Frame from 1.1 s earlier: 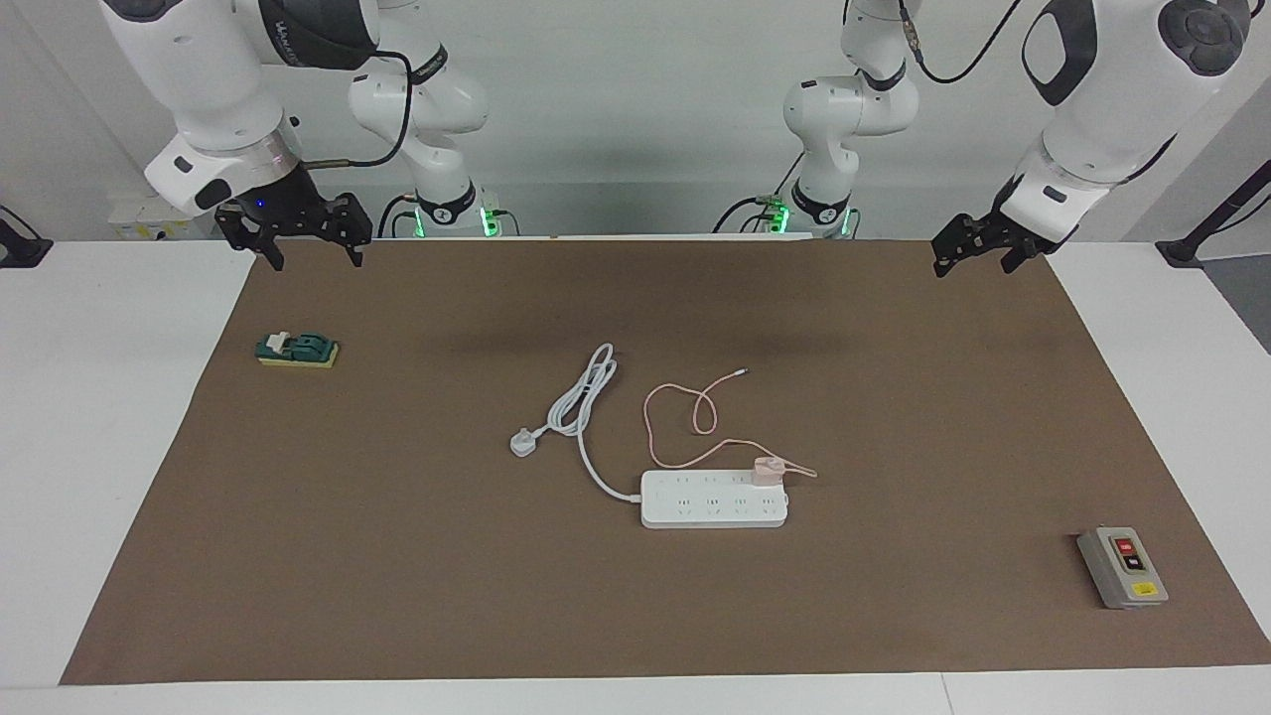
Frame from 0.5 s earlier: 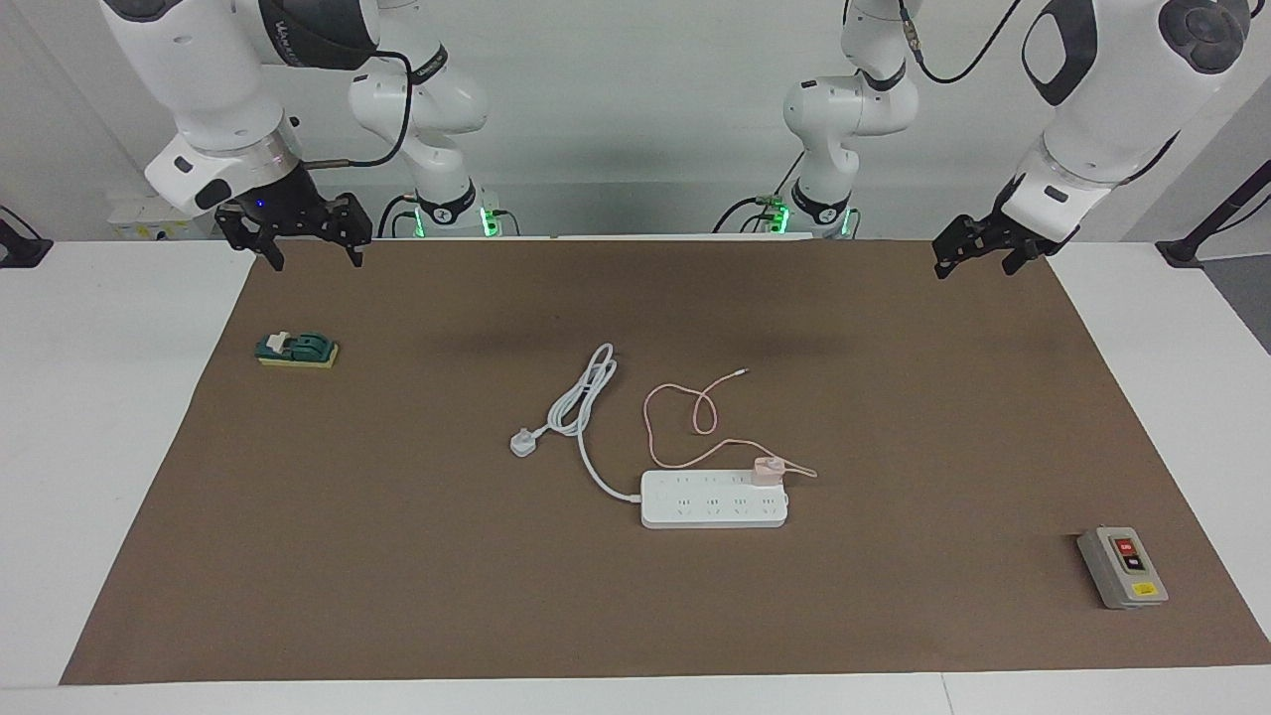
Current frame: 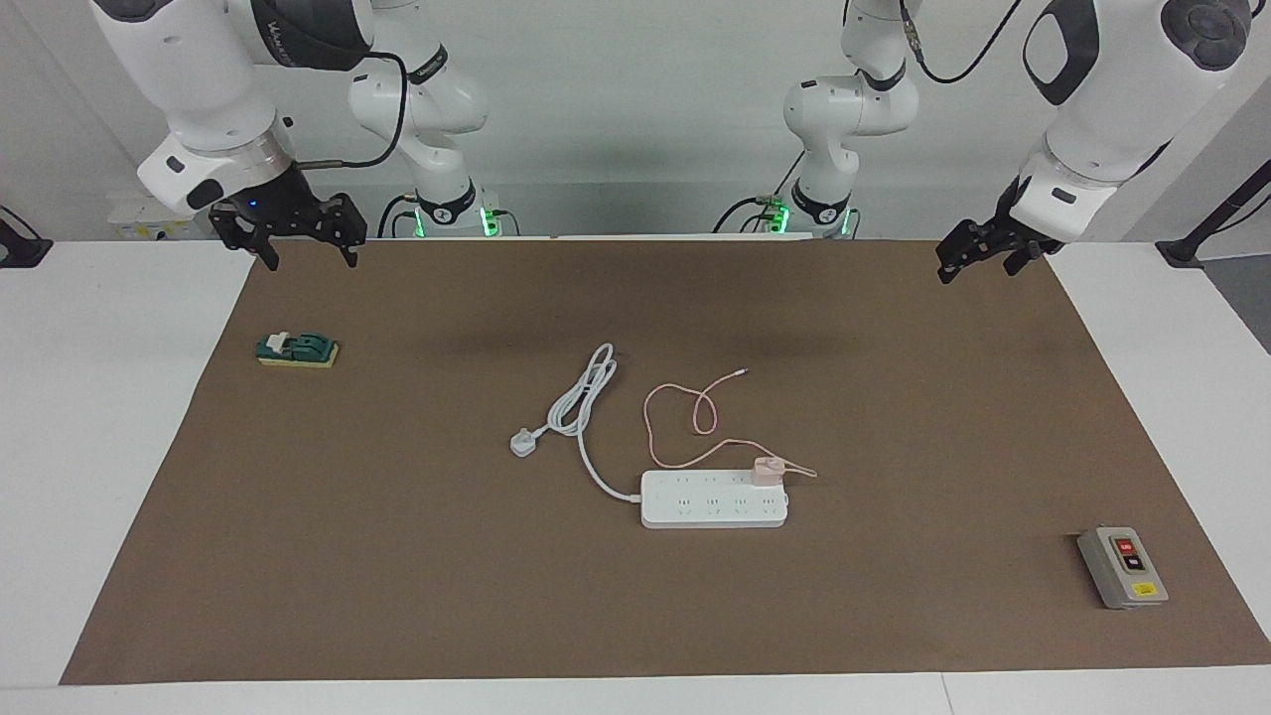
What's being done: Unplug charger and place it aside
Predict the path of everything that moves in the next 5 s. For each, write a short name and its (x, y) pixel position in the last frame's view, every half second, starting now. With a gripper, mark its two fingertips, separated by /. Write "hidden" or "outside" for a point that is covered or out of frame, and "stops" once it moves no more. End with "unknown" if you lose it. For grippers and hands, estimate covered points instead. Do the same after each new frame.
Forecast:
robot's left gripper: (947, 277)/(1009, 269) (929, 300)/(978, 275) (893, 392)/(910, 340) (840, 445)/(830, 387) (803, 498)/(789, 443) (790, 502)/(776, 448) (779, 496)/(768, 453) (774, 484)/(770, 467) stops
robot's right gripper: (278, 264)/(351, 261) (273, 270)/(346, 268) (362, 307)/(430, 309) (467, 364)/(524, 376) (575, 386)/(612, 418) (649, 421)/(666, 467) (679, 445)/(686, 497) (680, 464)/(688, 518) (676, 470)/(686, 523) stops

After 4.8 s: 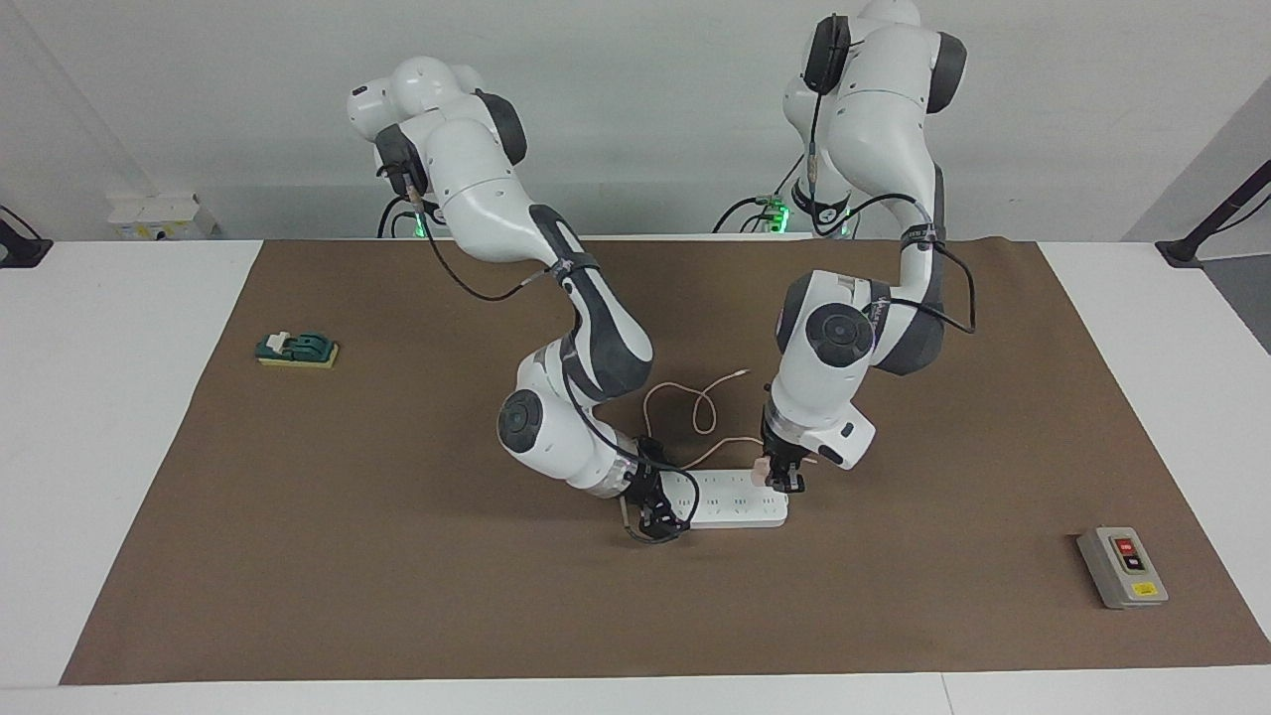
pink charger with cable: (769, 471) (778, 465) (924, 389) (1050, 330) (1001, 361) (992, 422) (995, 436) stops
robot's left gripper: (774, 484)/(770, 467) (785, 477)/(781, 459) (910, 405)/(906, 386) (1064, 338)/(1063, 321) (1003, 379)/(1005, 364) (1001, 375)/(1005, 345) (1002, 343)/(1027, 309) (969, 285)/(1015, 263) (958, 258)/(1016, 248) (947, 261)/(1009, 257) (941, 272)/(1003, 269)
robot's right gripper: (676, 476)/(685, 526) (676, 477)/(685, 527) (676, 476)/(687, 528) (666, 459)/(679, 512) (570, 395)/(587, 450) (432, 353)/(468, 391) (306, 338)/(372, 350) (228, 286)/(308, 283) (232, 256)/(306, 254) stops

